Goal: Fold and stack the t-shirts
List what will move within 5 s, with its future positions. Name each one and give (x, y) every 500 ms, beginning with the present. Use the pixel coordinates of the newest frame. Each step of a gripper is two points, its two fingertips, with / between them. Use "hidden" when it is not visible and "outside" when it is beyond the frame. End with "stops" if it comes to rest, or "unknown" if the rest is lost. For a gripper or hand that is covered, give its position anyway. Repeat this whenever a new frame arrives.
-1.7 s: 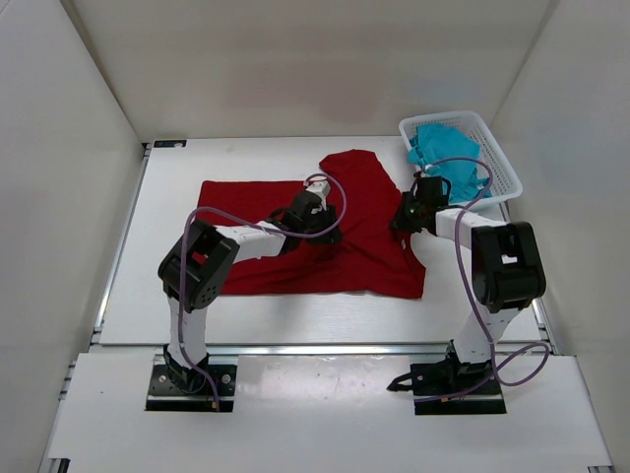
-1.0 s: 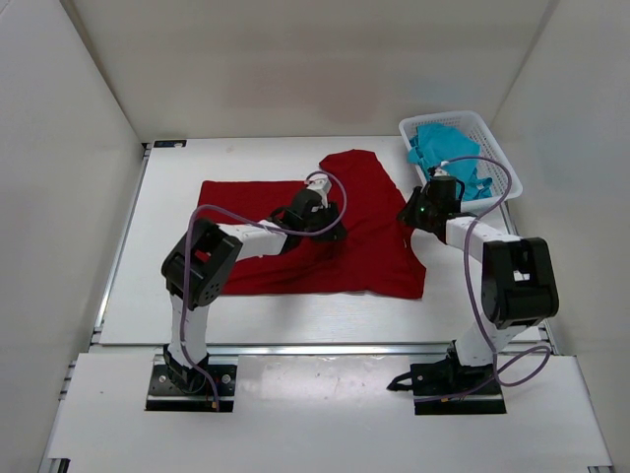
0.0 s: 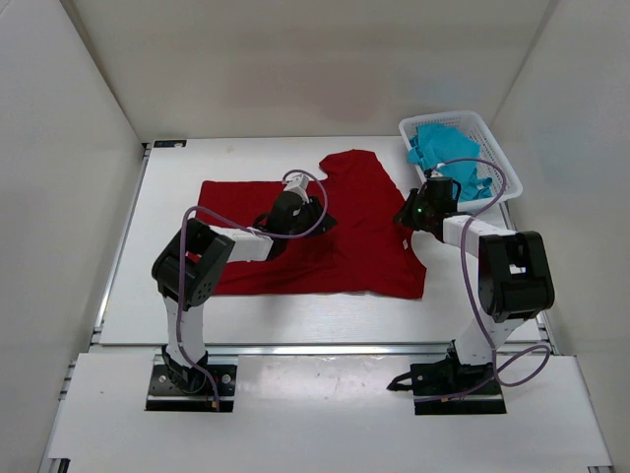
red t-shirt: (314, 233) (314, 233) (314, 233) (313, 238) (309, 254) stops
robot's left gripper: (328, 224)/(336, 222) (310, 226)/(319, 224) (279, 277)/(288, 275) (282, 276)/(291, 274) (266, 303)/(278, 300) (231, 218)/(242, 211) (185, 198)/(198, 190) (191, 199)/(205, 194) (198, 198)/(204, 196) stops
robot's right gripper: (395, 218)/(396, 218) (393, 216)/(402, 219) (371, 255)/(373, 256) (385, 278)/(387, 278) (393, 300)/(397, 301) (358, 264)/(360, 264) (340, 283)/(342, 282) (334, 291)/(336, 290) (341, 268)/(345, 268) (374, 176)/(387, 179) (366, 154)/(381, 156)

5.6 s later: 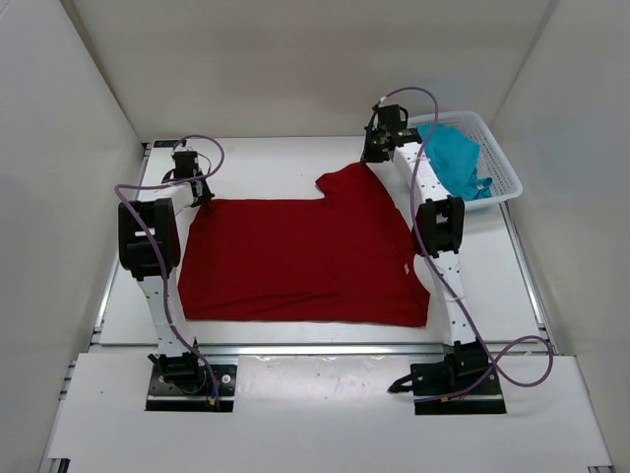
red t-shirt: (309, 255) (309, 255) (309, 255) (309, 255) (309, 255) (307, 258) (302, 265) (299, 272) (302, 278) stops
robot's left gripper: (203, 200)/(204, 199) (203, 200)/(204, 200) (204, 200)/(205, 200) (204, 200)/(205, 200) (202, 200)/(203, 200) (203, 199)/(204, 199) (205, 211)/(205, 210) (188, 208)/(189, 208) (183, 232)/(184, 231) (172, 261)/(182, 251) (221, 237)/(228, 233)
robot's right gripper: (362, 160)/(364, 160) (365, 139)/(376, 139) (365, 169)/(378, 171) (361, 169)/(364, 170) (368, 163)/(370, 164) (361, 182)/(364, 182) (377, 219)/(379, 219) (397, 236)/(399, 236) (403, 274)/(406, 274) (402, 294)/(407, 296) (377, 270)/(380, 270)

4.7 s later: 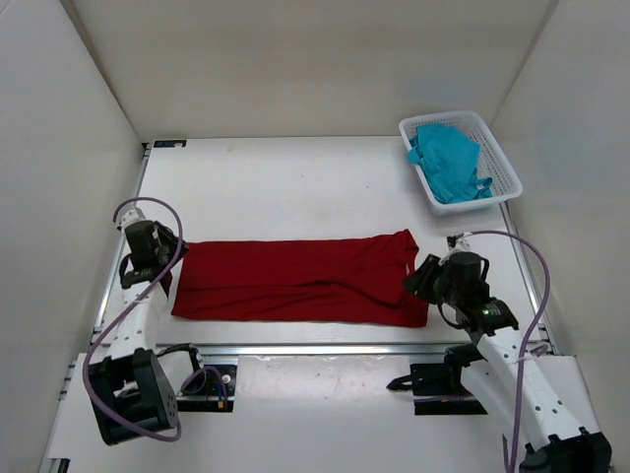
robot's left gripper: (176, 248)/(183, 241) (256, 248)/(263, 246) (264, 271)/(270, 269) (258, 267)/(264, 265) (262, 260)/(267, 258) (268, 257)/(273, 255) (269, 258)/(275, 256) (269, 255)/(274, 254) (275, 256)/(280, 255) (274, 272)/(279, 270) (270, 266)/(275, 265)
robot's right gripper: (402, 282)/(408, 284) (364, 264)/(373, 264) (352, 260)/(363, 260) (348, 284)/(350, 284) (343, 299)/(348, 298) (381, 265)/(383, 265) (367, 280)/(369, 280) (355, 308)/(357, 308) (371, 266)/(373, 266) (365, 293)/(367, 293) (357, 321)/(359, 320)

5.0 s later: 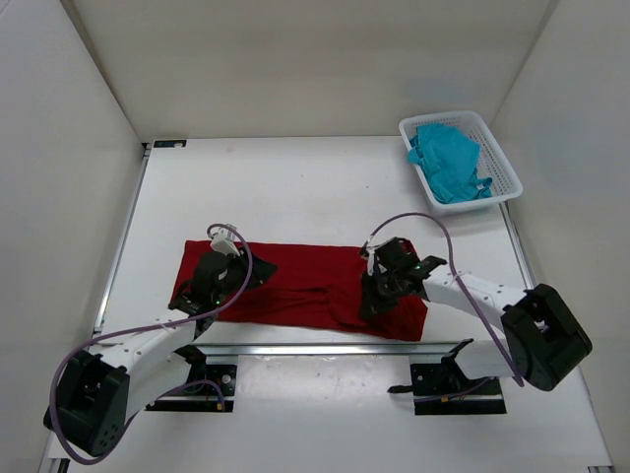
robot's left gripper: (270, 267)/(275, 265) (272, 263)/(278, 262) (284, 280)/(290, 279) (268, 285)/(274, 283) (265, 279)/(271, 278) (286, 283)/(292, 283) (299, 293)/(305, 293) (300, 289)/(306, 289) (301, 288)/(306, 287) (298, 285)/(303, 285) (294, 280)/(299, 280)
robot's right gripper: (359, 317)/(361, 317) (389, 259)/(395, 261) (402, 262)/(405, 264) (404, 225)/(406, 226) (399, 235)/(408, 238) (409, 280)/(416, 284) (404, 292)/(410, 295) (407, 299)/(415, 303) (409, 296)/(411, 297) (409, 295)/(411, 296) (407, 311)/(415, 316)

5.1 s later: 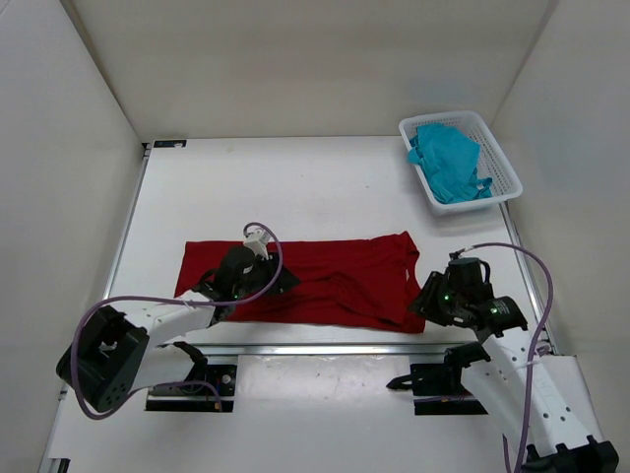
red t-shirt: (304, 282) (304, 282) (304, 282) (304, 282) (304, 282) (304, 282) (304, 282) (291, 265) (277, 236) (275, 232) (275, 232)
robot's left gripper: (294, 280)/(300, 280) (330, 303)/(336, 303) (338, 298)/(344, 297) (341, 294)/(346, 292) (342, 293)/(342, 293) (337, 299)/(337, 299) (315, 301)/(319, 300) (284, 273)/(305, 270) (269, 276)/(291, 276) (255, 278)/(270, 277) (251, 282)/(266, 280)
robot's right gripper: (408, 309)/(417, 313) (382, 288)/(385, 289) (378, 286)/(384, 287) (376, 294)/(381, 295) (380, 292)/(385, 294) (382, 296)/(388, 298) (384, 287)/(388, 288) (351, 261)/(353, 261) (323, 170)/(326, 170) (315, 220)/(324, 218) (290, 272)/(300, 273)

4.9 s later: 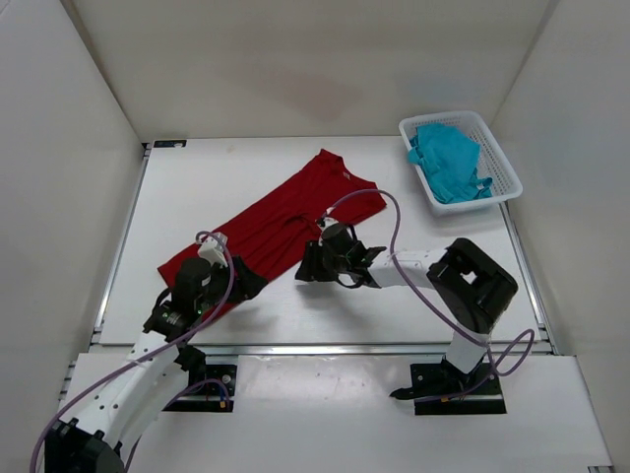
red t-shirt: (275, 232) (275, 232) (315, 249) (320, 246) (313, 237) (310, 232) (310, 232) (310, 232) (311, 246) (312, 225) (313, 207)
robot's left gripper: (251, 282)/(266, 280) (252, 283)/(266, 280) (256, 287)/(271, 285) (253, 304)/(269, 302) (254, 301)/(270, 299) (253, 308)/(268, 307) (259, 308)/(274, 307) (271, 311)/(273, 310) (271, 326)/(271, 326) (279, 240)/(279, 240) (274, 221)/(274, 221)
robot's right gripper: (296, 276)/(307, 276) (286, 265)/(288, 265) (360, 265)/(372, 269) (374, 220)/(392, 229) (346, 197)/(350, 199) (358, 218)/(370, 220) (356, 315)/(367, 315) (347, 317)/(352, 317) (348, 336)/(350, 336) (356, 239)/(358, 240) (353, 209)/(354, 210)

